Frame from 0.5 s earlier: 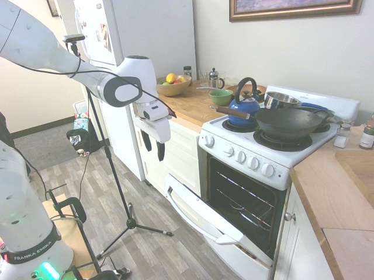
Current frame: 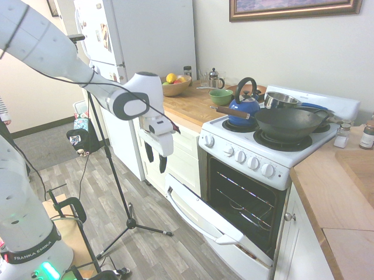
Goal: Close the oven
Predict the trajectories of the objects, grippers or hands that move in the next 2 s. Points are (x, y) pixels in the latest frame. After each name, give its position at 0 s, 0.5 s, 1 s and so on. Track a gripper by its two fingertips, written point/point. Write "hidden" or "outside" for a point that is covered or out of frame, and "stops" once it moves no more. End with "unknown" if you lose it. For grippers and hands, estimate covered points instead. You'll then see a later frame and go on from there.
gripper: (163, 171)/(153, 161) (171, 197)/(161, 186) (182, 207)/(172, 196) (188, 213)/(178, 202) (190, 203)/(178, 194)

